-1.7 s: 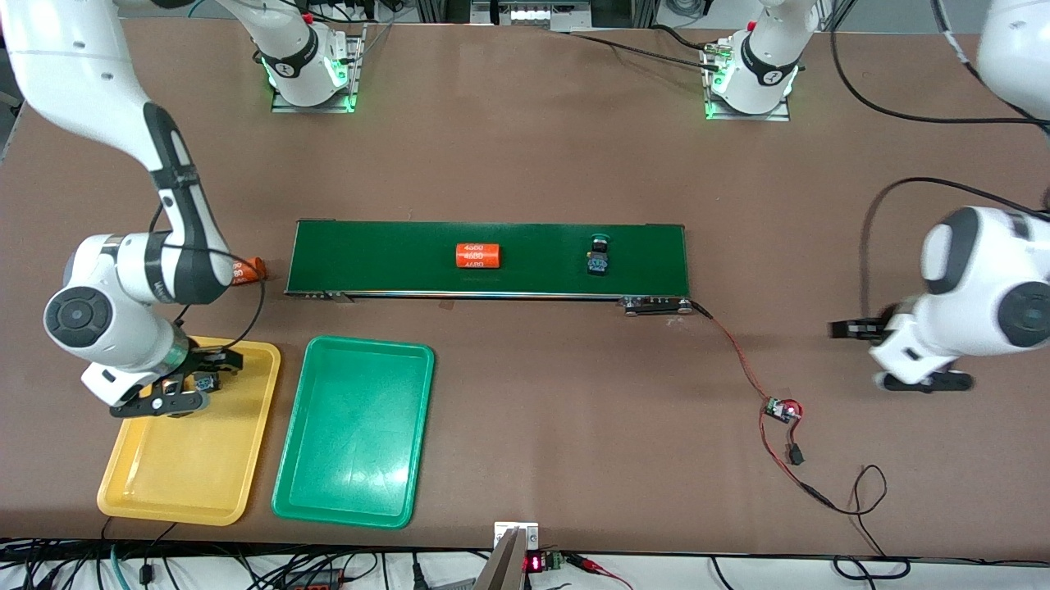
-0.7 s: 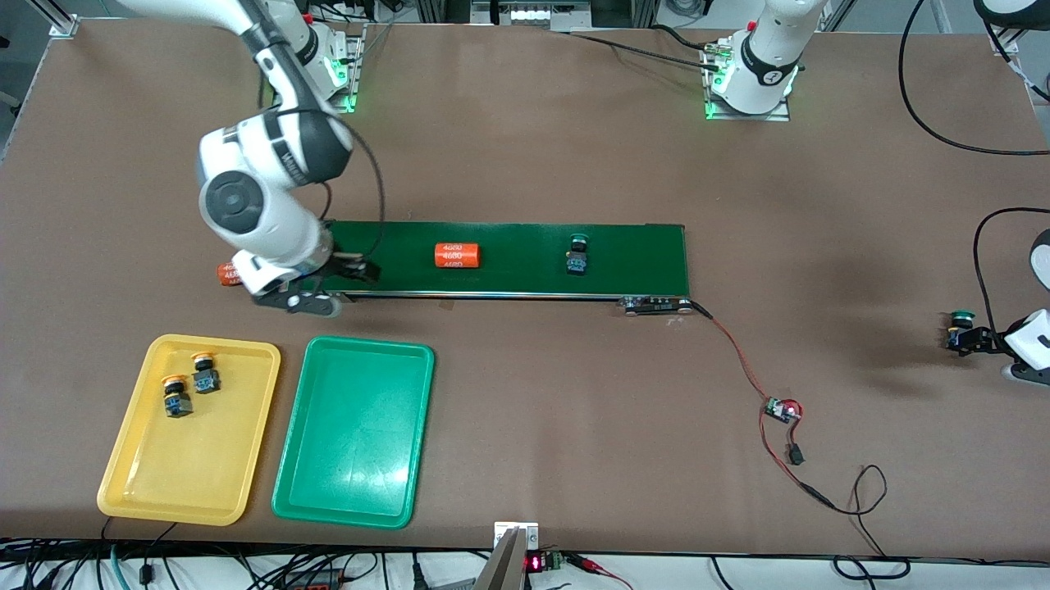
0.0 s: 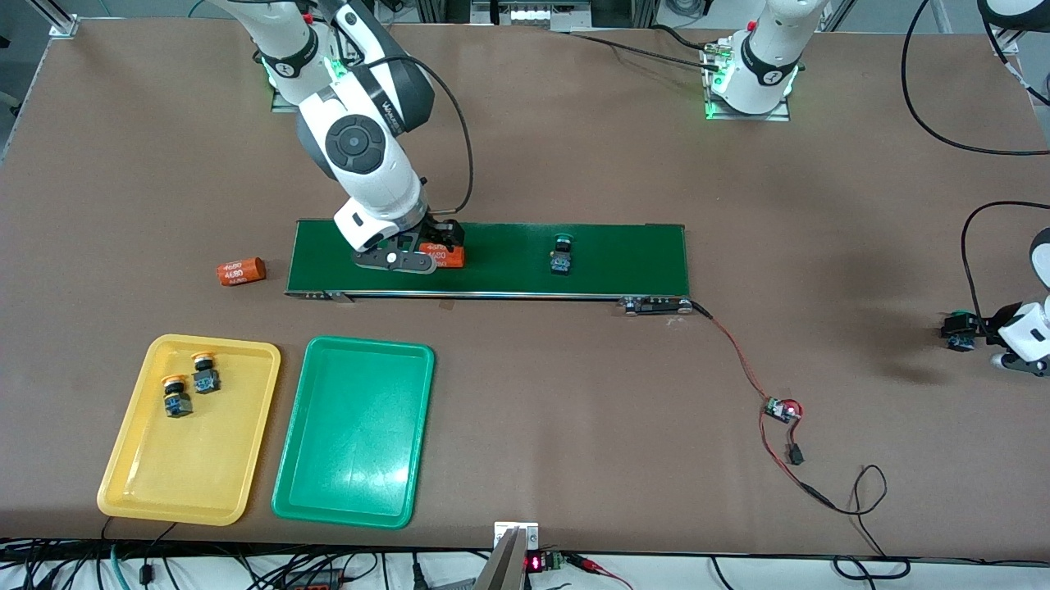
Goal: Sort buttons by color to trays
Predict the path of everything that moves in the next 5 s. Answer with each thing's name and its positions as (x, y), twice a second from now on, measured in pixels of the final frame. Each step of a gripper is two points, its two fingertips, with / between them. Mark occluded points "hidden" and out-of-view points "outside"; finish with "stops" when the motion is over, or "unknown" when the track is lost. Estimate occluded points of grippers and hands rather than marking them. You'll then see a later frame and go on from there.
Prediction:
orange cylinder: (441, 256) (432, 256) (422, 256) (410, 256) (400, 254) (391, 254) (381, 254) (371, 254) (361, 254) (350, 253) (340, 252)
green push button: (561, 256) (552, 256) (542, 255) (532, 254) (520, 254) (510, 254) (501, 254) (491, 254) (481, 254) (471, 254) (461, 254)
green push button: (960, 331) (961, 331) (945, 326) (906, 313) (767, 292) (712, 279) (659, 267) (605, 254) (592, 252) (582, 252) (571, 252)
robot's left gripper: (946, 334)/(989, 342) (951, 336)/(971, 340) (956, 333)/(976, 338) (896, 315)/(916, 324) (758, 298)/(778, 303) (652, 280)/(672, 280) (604, 259)/(622, 258) (601, 270)/(641, 266) (640, 291)/(690, 297) (691, 277)/(744, 287) (808, 206)/(871, 215)
robot's right gripper: (400, 243)/(446, 248) (415, 249)/(462, 251) (417, 248)/(463, 250) (429, 238)/(475, 241) (429, 238)/(474, 240) (427, 240)/(473, 243) (431, 243)/(476, 245) (432, 244)/(477, 246) (433, 243)/(478, 247) (439, 248)/(483, 251) (437, 258)/(480, 261)

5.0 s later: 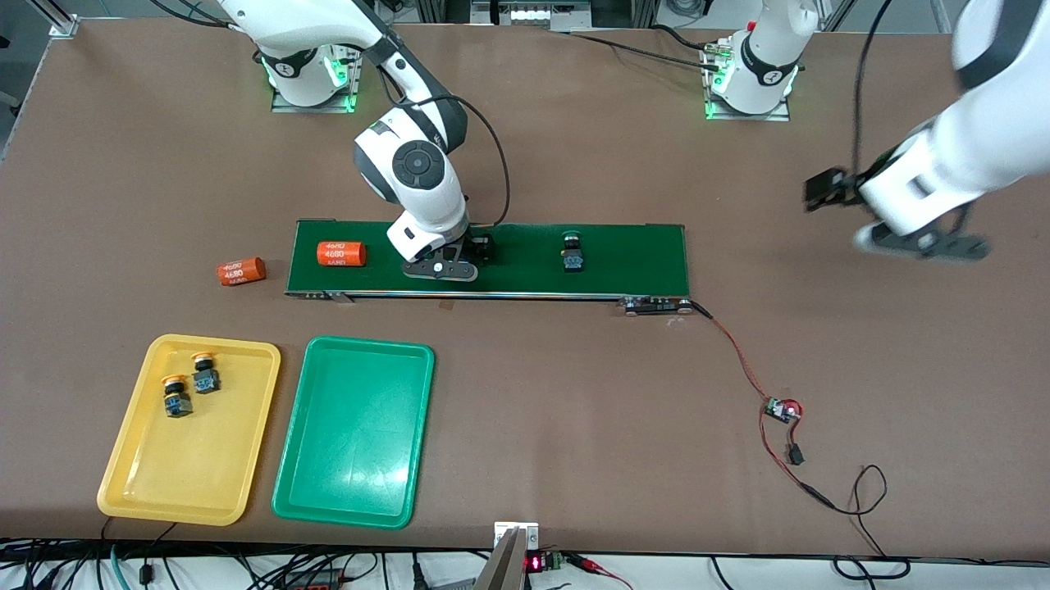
orange cylinder: (340, 252) (330, 252) (320, 252) hidden hidden hidden (269, 262) (253, 288) stops
green push button: (461, 254) (451, 257) (412, 284) (365, 349) (366, 378) (376, 389) stops
green push button: (571, 252) (562, 252) (553, 251) (543, 251) (533, 251) (525, 251) (515, 251) (506, 251) (496, 250) (487, 250) (478, 249)
robot's left gripper: (813, 203)/(877, 211) (878, 188)/(950, 193) (869, 211)/(938, 218) (868, 223)/(936, 228) (864, 221)/(932, 226) (864, 219)/(931, 223) (858, 199)/(926, 205) (862, 208)/(929, 216) (873, 228)/(944, 239) (876, 213)/(946, 223) (877, 204)/(947, 214)
robot's right gripper: (437, 258)/(480, 261) (445, 267)/(464, 268) (405, 302)/(426, 303) (353, 370)/(374, 370) (356, 394)/(376, 394) (351, 392)/(394, 390) (366, 340)/(413, 342) (398, 267)/(446, 271) (417, 256)/(464, 260) (428, 258)/(474, 261) (442, 255)/(488, 256)

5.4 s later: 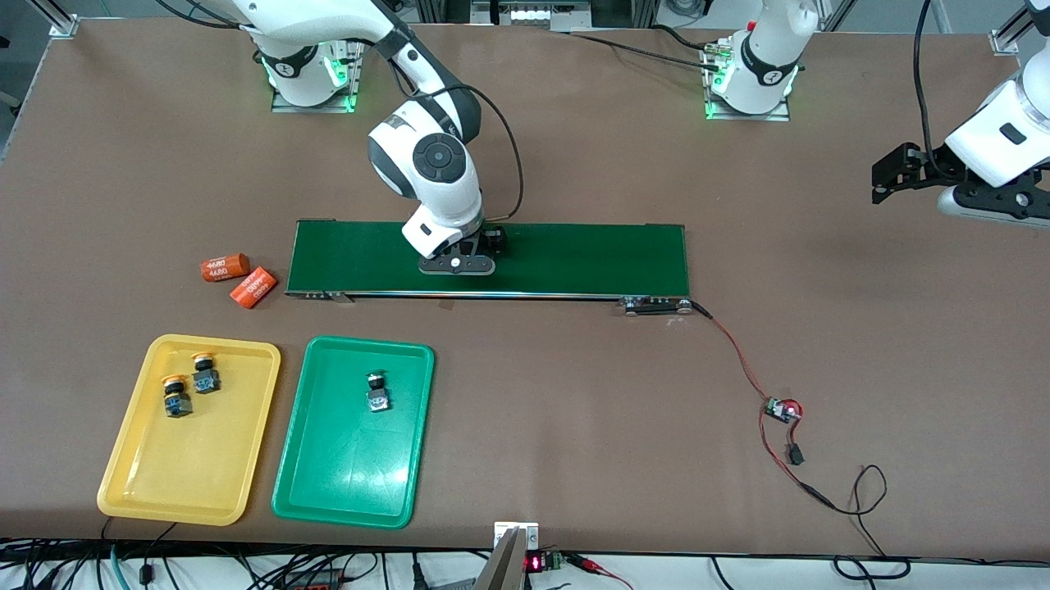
green push button: (472, 249) (461, 253) (437, 267) (380, 310) (330, 350) (335, 372) (351, 385) stops
robot's right gripper: (446, 254)/(490, 255) (452, 261)/(474, 262) (423, 282)/(443, 283) (326, 331)/(348, 331) (325, 366)/(346, 365) (325, 387)/(345, 386) (319, 393)/(355, 390) (297, 390)/(344, 386) (227, 332)/(284, 333) (134, 246)/(199, 252) (73, 182)/(142, 186)

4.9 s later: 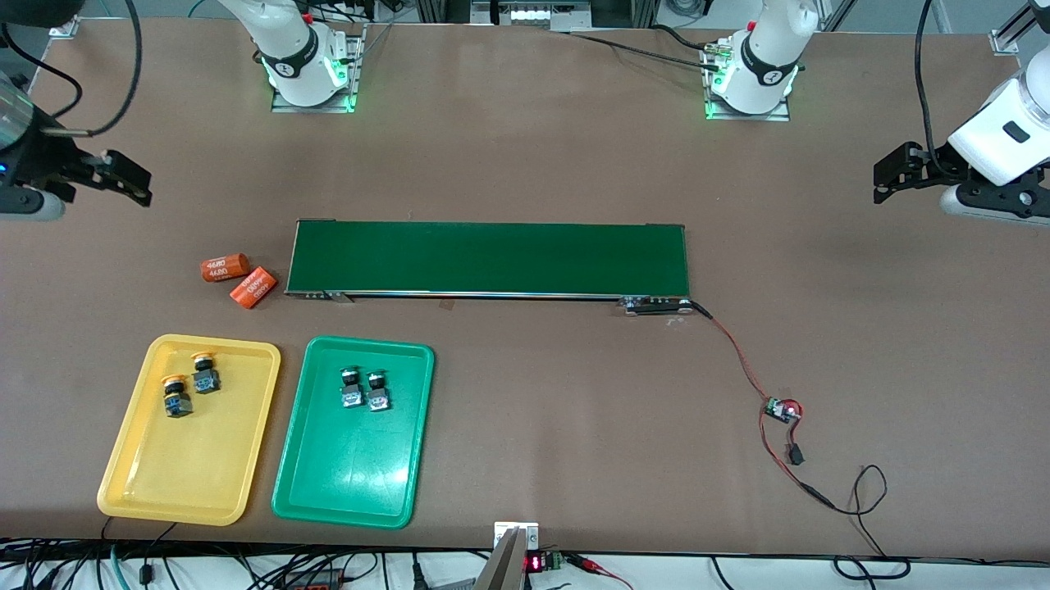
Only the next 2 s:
robot's right gripper: (76, 196)/(146, 200) (77, 168)/(146, 172) (86, 168)/(152, 171) (97, 171)/(162, 173) (121, 179)/(185, 177)

